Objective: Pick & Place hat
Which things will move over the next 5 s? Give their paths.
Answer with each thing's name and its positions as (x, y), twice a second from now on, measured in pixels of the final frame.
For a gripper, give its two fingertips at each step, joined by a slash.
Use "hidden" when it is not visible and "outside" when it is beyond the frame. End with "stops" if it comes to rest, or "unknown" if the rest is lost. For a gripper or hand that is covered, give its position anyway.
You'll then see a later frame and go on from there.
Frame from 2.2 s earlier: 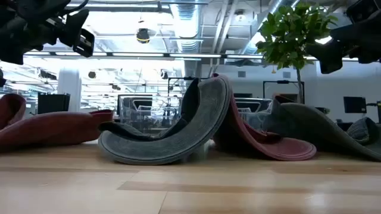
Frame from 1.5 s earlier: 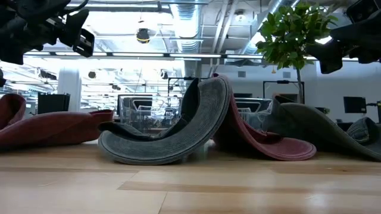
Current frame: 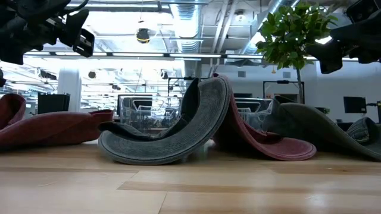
robot's left gripper: (87, 13)/(72, 2) (87, 13)/(72, 2) (87, 13)/(72, 2) (87, 13)/(72, 2) (87, 13)/(72, 2) (87, 13)/(72, 2) (87, 13)/(72, 2) (87, 13)/(72, 2) (87, 13)/(72, 2) (90, 6)/outside (112, 56)/(101, 47)
robot's right gripper: (329, 40)/(307, 53) (329, 40)/(307, 53) (326, 40)/(305, 50) (324, 8)/(303, 27) outside outside/(303, 16) outside/(317, 25) outside/(305, 34) (328, 19)/(299, 56) (326, 40)/(301, 71) (307, 60)/(299, 80)

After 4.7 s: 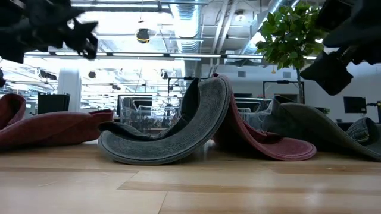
dark green baseball cap: (329, 128) (329, 128) (329, 128) (329, 128) (328, 128) (326, 128) (322, 124) (307, 85) (289, 37) (251, 31) (229, 29)
faded gray baseball cap: (169, 125) (169, 125) (169, 125) (169, 125) (169, 125) (169, 125) (160, 125) (158, 125) stops
maroon baseball cap: (257, 126) (257, 126) (257, 126) (257, 126) (257, 126) (257, 126) (251, 126) stops
robot's left gripper: (99, 29)/(86, 19) (114, 63)/(103, 54) (117, 56)/(106, 47) (117, 55)/(106, 47) (118, 58)/(109, 50) (118, 58)/(109, 50) (118, 58)/(109, 50) (118, 59)/(109, 50) (120, 56)/(110, 47) (127, 32)/(117, 22) outside
robot's right gripper: (320, 49)/(301, 77) (324, 78)/(323, 90) outside outside outside outside outside (378, 95)/(378, 95) (325, 49)/(325, 49) (282, 37)/(282, 37) (263, 32)/(264, 32)

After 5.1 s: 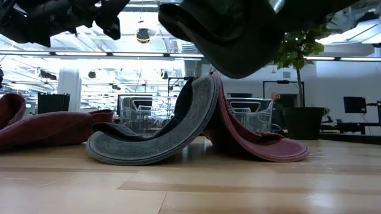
dark green baseball cap: (225, 29) (210, 36) (204, 29) (203, 25) (203, 24) (202, 24) (197, 24) (197, 22) (195, 23) (192, 25) (190, 27)
faded gray baseball cap: (157, 125) (142, 128) stops
robot's left gripper: outside outside (135, 10)/outside (143, 29)/(137, 19) (143, 28)/(136, 19) (140, 23)/(132, 13) (146, 38)/(141, 28) (146, 37)/(142, 28) (147, 36)/(142, 27) (146, 34)/(143, 28) (145, 29)/(145, 29)
robot's right gripper: (261, 34)/(261, 34) (249, 39)/(249, 39) (243, 28)/(243, 28) (247, 21)/(247, 21) (248, 20)/(248, 20) (246, 24)/(246, 23) (241, 25)/(241, 25) (241, 23)/(241, 23) (235, 27)/(235, 27) (234, 27)/(234, 27) (231, 29)/(232, 29)

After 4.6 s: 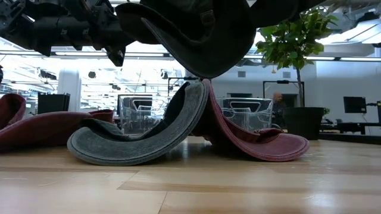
dark green baseball cap: (192, 25) (189, 28) (187, 31) (185, 32) (177, 29) (125, 23) (74, 22) (74, 40) (74, 59) (75, 67) (62, 39)
robot's left gripper: (145, 33)/(144, 30) (145, 29)/(145, 28) (145, 28)/(145, 27) (145, 25)/(145, 24) (144, 10)/(144, 9) outside outside outside (111, 9)/(111, 8) (117, 13)/(117, 12) outside
robot's right gripper: (234, 27)/(234, 27) (230, 30)/(231, 30) (227, 30)/(230, 30) (224, 28)/(230, 29) (220, 19)/(226, 22) outside outside outside outside outside (157, 28)/(155, 29)

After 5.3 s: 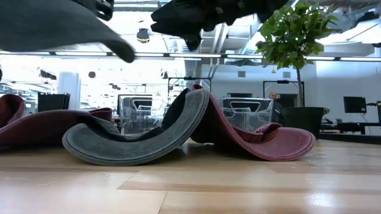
dark green baseball cap: (48, 12) (39, 0) (33, 0) (36, 0) (38, 0) (39, 0) (39, 0) (40, 0) (42, 0) hidden hidden
robot's right gripper: (153, 19)/(153, 28) (148, 30)/(145, 43) (136, 17)/(132, 30) (131, 18)/(128, 30) (130, 34)/(128, 45) (122, 5)/(119, 19) (121, 10)/(118, 25) (117, 0)/(115, 15) outside outside outside

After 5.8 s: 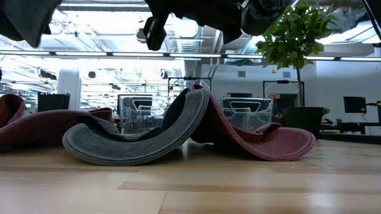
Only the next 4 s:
dark green baseball cap: (33, 3) (48, 8) (90, 7) (139, 4) (115, 4) (73, 5) (71, 11) (119, 18) (128, 24)
robot's right gripper: outside outside outside outside outside outside (218, 4)/(214, 15) outside outside

